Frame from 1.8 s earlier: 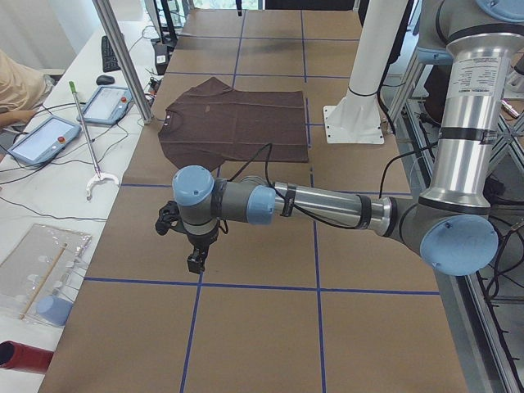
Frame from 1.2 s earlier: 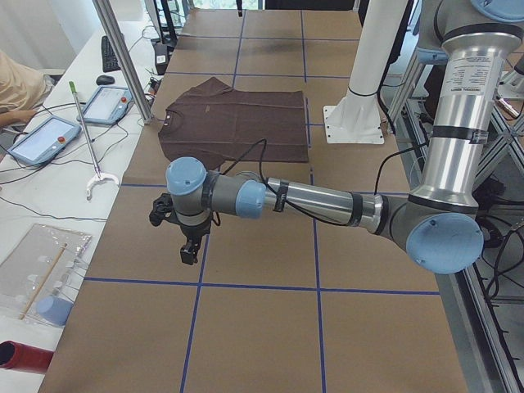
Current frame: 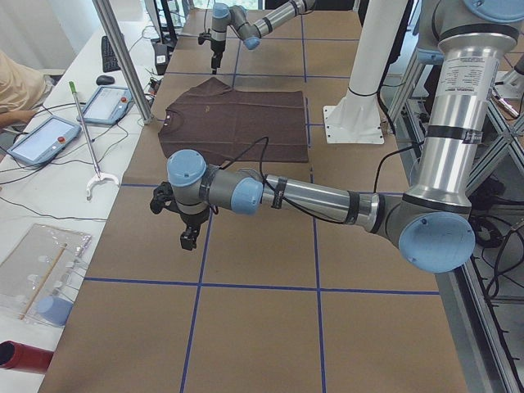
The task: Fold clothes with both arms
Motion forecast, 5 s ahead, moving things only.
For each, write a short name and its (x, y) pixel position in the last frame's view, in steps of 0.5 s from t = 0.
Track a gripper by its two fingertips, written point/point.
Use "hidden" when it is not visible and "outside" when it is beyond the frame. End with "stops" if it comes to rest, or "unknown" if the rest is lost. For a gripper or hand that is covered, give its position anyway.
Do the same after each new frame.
robot's right gripper: (215, 75)/(219, 69) (212, 79)/(216, 73) (212, 80)/(215, 74) (213, 80)/(215, 77) (214, 79)/(214, 79) (214, 78)/(214, 78) (212, 80)/(215, 76) (211, 80)/(216, 75) (212, 81)/(216, 76) (212, 81)/(214, 78) (210, 81)/(211, 80)

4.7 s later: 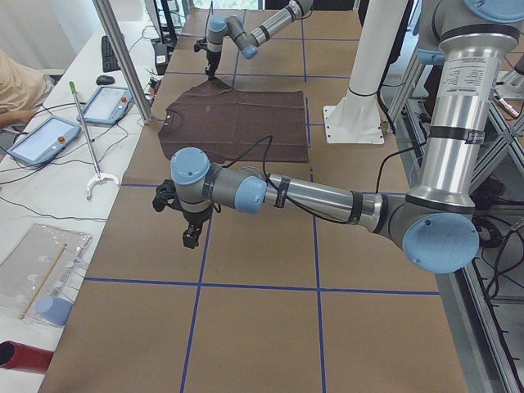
robot's left gripper: (195, 244)/(206, 218) (196, 242)/(207, 216) (200, 238)/(211, 213) (200, 232)/(211, 207) (206, 206)/(215, 184) (208, 188)/(210, 168) (199, 186)/(199, 169) (196, 184)/(196, 168) (196, 183)/(196, 170) (195, 183)/(195, 175) (195, 176)/(195, 175)
robot's right gripper: (211, 81)/(213, 79) (209, 81)/(209, 81) (205, 91)/(205, 91) (204, 102)/(206, 100) (210, 97)/(219, 92) (217, 77)/(225, 73) (221, 70)/(228, 67) stops

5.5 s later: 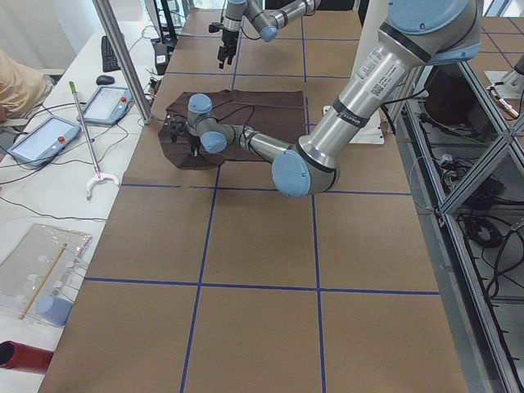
robot's left gripper: (194, 156)/(194, 156) (198, 143)/(198, 142) (201, 134)/(201, 131) (234, 123)/(231, 106) (246, 121)/(243, 103) (247, 123)/(243, 104) (247, 123)/(243, 105) (247, 123)/(243, 105) (248, 124)/(244, 106) (282, 143)/(276, 125) (306, 159)/(298, 144)
robot's right gripper: (222, 69)/(229, 66) (222, 69)/(230, 65) (224, 67)/(232, 64) (243, 73)/(250, 69) (281, 93)/(288, 87) (293, 96)/(300, 90) (295, 96)/(301, 90) (298, 95)/(301, 91) (304, 92)/(304, 91) stops

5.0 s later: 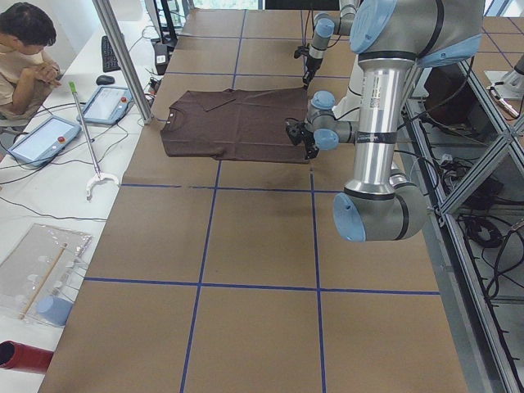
dark brown T-shirt: (237, 125) (237, 125) (237, 125) (238, 125) (244, 123) (249, 122) (246, 121) (234, 124) (226, 124) (221, 124) (219, 125)
robot's left gripper: (305, 158)/(297, 143) (310, 164)/(302, 151) (309, 166)/(303, 155) (308, 164)/(304, 157) (307, 156)/(306, 155) (321, 136)/(321, 136) (310, 122)/(310, 122) (261, 121)/(260, 121) (221, 132)/(221, 132) (199, 150)/(199, 150) (194, 154)/(194, 152)
robot's right gripper: (306, 89)/(306, 89) (306, 89)/(306, 89) (306, 89)/(306, 89) (306, 89)/(306, 89) (306, 89)/(306, 88) (314, 80)/(314, 80) (303, 73)/(303, 73) (258, 78)/(258, 78) (225, 81)/(226, 81) (213, 87)/(213, 87) (207, 87)/(208, 87)

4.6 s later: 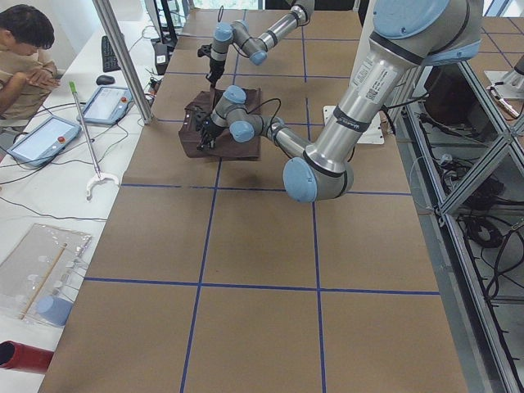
dark brown T-shirt: (220, 124) (219, 125) (218, 125) (218, 125) (218, 125) (218, 125) (220, 124) (228, 120) (276, 105) (281, 105) (286, 106)
robot's left gripper: (198, 152)/(198, 151) (194, 155)/(194, 151) (194, 152)/(193, 142) (197, 149)/(195, 138) (197, 151)/(196, 140) (197, 152)/(196, 141) (197, 155)/(196, 144) (197, 155)/(196, 145) (206, 148)/(205, 137) (230, 132)/(227, 120) (268, 133)/(263, 121)
robot's right gripper: (212, 88)/(212, 87) (206, 87)/(207, 87) (201, 89)/(209, 84) (232, 92)/(243, 88) (250, 92)/(259, 87) (253, 94)/(260, 90) (257, 93)/(257, 93) (267, 85)/(268, 85) (316, 73)/(316, 72) (329, 74)/(332, 70) (300, 64)/(308, 60)

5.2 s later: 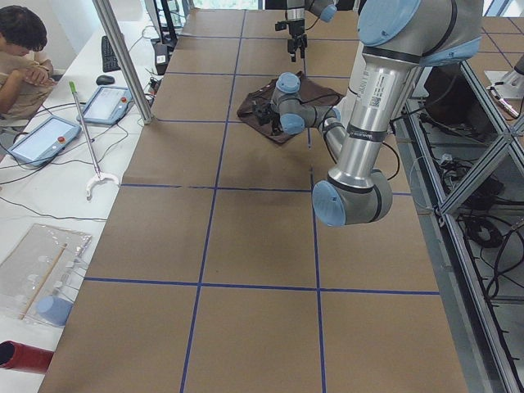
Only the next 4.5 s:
dark brown T-shirt: (288, 106) (288, 106) (288, 106) (281, 110) (272, 114) (259, 120) (241, 128) (239, 129) stops
robot's left gripper: (275, 138)/(269, 127) (281, 143)/(276, 133) (285, 145)/(280, 135) (282, 142)/(280, 138) (260, 138)/(260, 138) (206, 134)/(206, 134) (190, 126)/(188, 121) (208, 124)/(204, 109) stops
robot's right gripper: (291, 63)/(300, 60) (288, 66)/(297, 62) (288, 66)/(297, 62) (288, 66)/(297, 62) (288, 66)/(296, 62) (285, 68)/(294, 65) (270, 83)/(279, 80) (264, 102)/(271, 95) (272, 114)/(275, 103) (277, 114)/(278, 101)

